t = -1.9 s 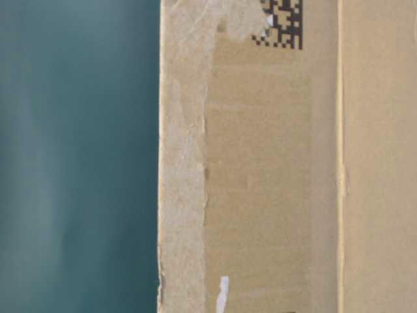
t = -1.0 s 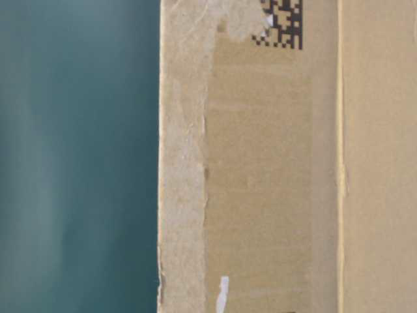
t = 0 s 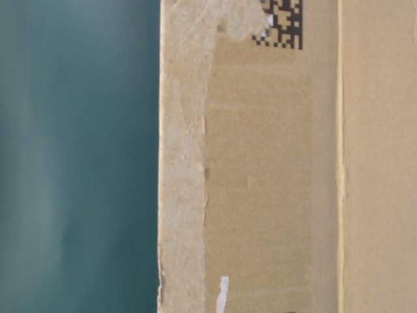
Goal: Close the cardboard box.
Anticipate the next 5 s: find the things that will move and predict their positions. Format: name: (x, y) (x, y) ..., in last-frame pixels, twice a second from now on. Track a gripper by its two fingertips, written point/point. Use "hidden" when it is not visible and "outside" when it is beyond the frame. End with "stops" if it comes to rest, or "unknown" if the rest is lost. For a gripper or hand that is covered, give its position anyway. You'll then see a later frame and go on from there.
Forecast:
cardboard box: (300, 156) (300, 156) (300, 156) (300, 156) (300, 156) (300, 156) (300, 156) (300, 156) (300, 156) (301, 156) (321, 159)
left gripper: outside outside outside outside (251, 163)/(254, 165) (256, 143)/(261, 145) stops
right gripper: outside (182, 77)/(187, 74) (210, 90)/(215, 87) (239, 103)/(243, 100) (255, 111)/(259, 108) (254, 110)/(258, 108) (189, 73)/(194, 69) outside outside (203, 7)/(214, 7) (257, 39)/(267, 36)

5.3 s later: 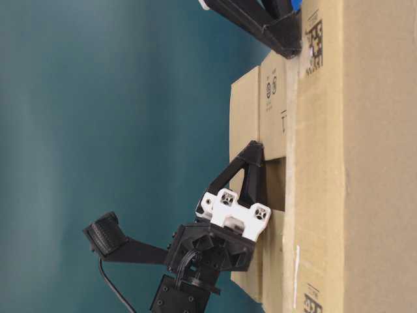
cardboard box: (332, 160) (327, 160) (321, 160) (319, 160) (316, 161) (311, 162) (330, 160) (340, 160) stops
left gripper: (255, 142)/(261, 145) (225, 164)/(230, 167) (196, 185)/(199, 189) (204, 198)/(207, 201) (199, 199)/(202, 203) (189, 205)/(191, 209) (239, 220)/(242, 225) (268, 226)/(272, 231) (270, 239)/(274, 244) (269, 260)/(276, 264) (269, 280)/(277, 285)
right gripper: (289, 57)/(298, 53) (288, 58)/(298, 54) (288, 58)/(297, 54) (287, 59)/(297, 55) (287, 60)/(296, 55) (285, 61)/(295, 56) (281, 63)/(291, 59) (273, 69)/(283, 65) (270, 73)/(279, 69) (271, 75)/(280, 71) (272, 76)/(281, 72)

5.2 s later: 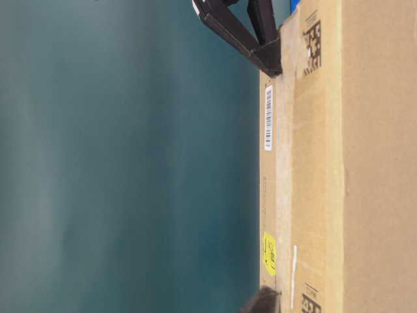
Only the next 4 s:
left gripper: (268, 288)/(278, 293) (278, 281)/(287, 285) (278, 278)/(287, 283) stops

